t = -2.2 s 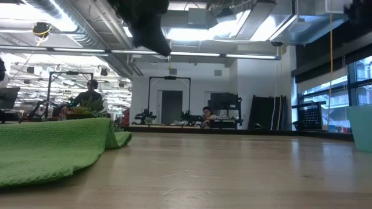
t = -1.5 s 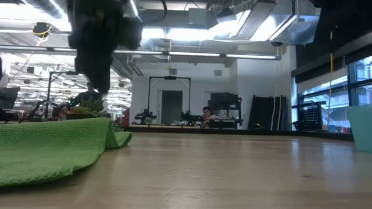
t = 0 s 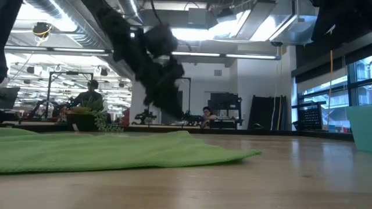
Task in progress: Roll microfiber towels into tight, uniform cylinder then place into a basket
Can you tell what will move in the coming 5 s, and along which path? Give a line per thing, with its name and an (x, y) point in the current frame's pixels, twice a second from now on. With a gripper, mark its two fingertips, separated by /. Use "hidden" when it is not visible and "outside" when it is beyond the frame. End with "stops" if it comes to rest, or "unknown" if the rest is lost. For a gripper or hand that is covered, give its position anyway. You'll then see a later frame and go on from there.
green microfiber towel: (105, 151) (105, 151) (105, 151) (105, 151) (105, 151) (106, 150) (106, 150) (107, 151) (108, 152) (118, 151) (128, 151)
robot's left gripper: (181, 119)/(183, 118) (141, 73)/(143, 69) (54, 78)/(58, 76) outside outside outside (23, 127)/(29, 121) (44, 118)/(47, 113) (30, 142)/(33, 141) (44, 139)/(48, 135) (46, 133)/(49, 130)
robot's right gripper: (314, 41)/(326, 51) (292, 30)/(299, 43) (249, 25)/(252, 44) (208, 74)/(209, 87) (200, 114)/(197, 122) (197, 134)/(194, 142) (191, 136)/(195, 138) (209, 104)/(204, 115) (236, 136)/(230, 141) (222, 138)/(224, 136) (230, 113)/(227, 120)

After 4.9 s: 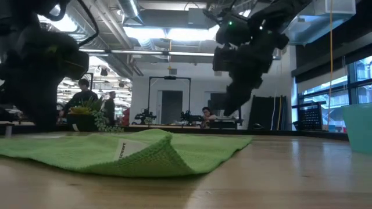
green microfiber towel: (128, 151) (130, 149) (135, 147) (139, 146) (139, 146) (139, 146) (139, 146) (139, 146) (145, 145) (153, 145) (161, 144)
robot's left gripper: (48, 130)/(52, 127) (38, 144)/(41, 142) (61, 144)/(64, 142) (61, 96)/(61, 94) (4, 97)/outside (12, 124)/outside (16, 134)/(3, 134) (2, 142)/outside outside (60, 126)/(60, 126) (104, 118)/(104, 118)
robot's right gripper: (227, 108)/(225, 115) (227, 140)/(227, 140) (213, 132)/(216, 133) (214, 91)/(210, 98) (223, 66)/(215, 78) (225, 65)/(216, 77) (225, 65)/(216, 77) (224, 64)/(216, 78) (238, 68)/(226, 81) (271, 88)/(242, 101) (273, 107)/(239, 116)

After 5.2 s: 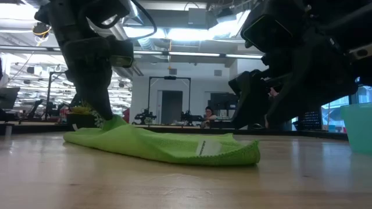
green microfiber towel: (164, 144) (163, 142) (161, 140) (160, 140) (160, 141) (159, 141) (159, 141) (158, 141) (162, 129) (164, 120) (171, 123)
robot's left gripper: (109, 119)/(109, 119) (121, 119)/(121, 119) (122, 120)/(122, 120) (123, 120)/(123, 120) (123, 120)/(123, 120) (123, 120)/(123, 120) (123, 120)/(123, 120) (123, 120)/(123, 120) (122, 95)/(122, 95) (118, 82)/(118, 82) (133, 96)/(133, 96)
robot's right gripper: (272, 119)/(236, 124) (250, 131)/(216, 132) (248, 123)/(217, 133) (240, 137)/(214, 146) (215, 130)/(203, 141) (221, 133)/(210, 142) (230, 134)/(219, 146) (223, 151)/(222, 152) (216, 104)/(215, 104) (223, 94)/(223, 94) (228, 106)/(228, 106)

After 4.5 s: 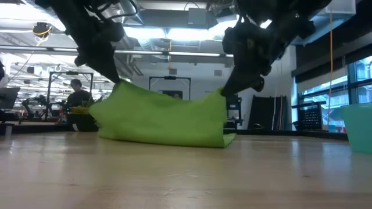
green microfiber towel: (164, 120) (171, 123) (171, 126) (164, 129) (158, 132) (157, 134) stops
robot's left gripper: (118, 82)/(118, 82) (133, 96)/(133, 96) (135, 108)/(135, 108) (133, 107)/(136, 107) (135, 100)/(139, 100) (135, 102)/(138, 102) (139, 119)/(141, 119) (127, 126)/(129, 127) (116, 131)/(118, 131) (124, 124)/(126, 124) (121, 105)/(123, 105)
robot's right gripper: (223, 94)/(223, 94) (228, 106)/(228, 106) (231, 109)/(232, 109) (229, 107)/(231, 108) (221, 102)/(226, 104) (221, 102)/(226, 104) (218, 100)/(224, 104) (210, 120)/(215, 122) (214, 135)/(218, 138) (216, 133)/(219, 140) (209, 103)/(211, 111)

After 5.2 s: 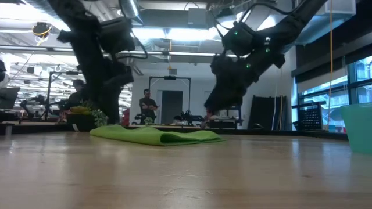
green microfiber towel: (156, 136) (158, 136) (166, 136) (166, 136) (168, 136) (165, 135) (162, 135) (162, 135) (162, 132) (163, 127) (168, 125)
robot's left gripper: (116, 119)/(118, 119) (113, 135)/(115, 136) (127, 130)/(129, 131) (144, 107)/(145, 106) (130, 138)/(132, 138) (139, 133)/(140, 134) (147, 96)/(148, 95) (146, 81)/(147, 80) stops
robot's right gripper: (205, 105)/(208, 111) (211, 133)/(214, 136) (216, 135)/(216, 139) (202, 114)/(204, 117) (207, 131)/(208, 133) (214, 137)/(212, 138) (206, 123)/(203, 123) (203, 136)/(199, 134) (203, 149)/(202, 148) (188, 124)/(188, 124) (187, 113)/(187, 113)

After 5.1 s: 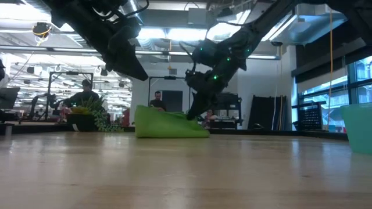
green microfiber towel: (170, 125) (172, 127) (175, 129) (176, 130) (176, 131) (172, 132) (165, 134) (160, 134) stops
robot's left gripper: (146, 79)/(147, 78) (146, 80)/(147, 79) (145, 81)/(146, 80) (145, 94)/(147, 93) (154, 129)/(156, 129) (135, 144)/(135, 144) (121, 138)/(120, 138) (120, 102)/(118, 100) (116, 100)/(113, 98) stops
robot's right gripper: (188, 117)/(188, 117) (193, 120)/(193, 120) (191, 120)/(195, 120) (198, 110)/(204, 111) (210, 129)/(215, 130) (209, 119)/(213, 122) (214, 96)/(214, 101) (216, 76)/(209, 83) (209, 87)/(196, 91) (202, 140)/(192, 135) (200, 150)/(198, 148)

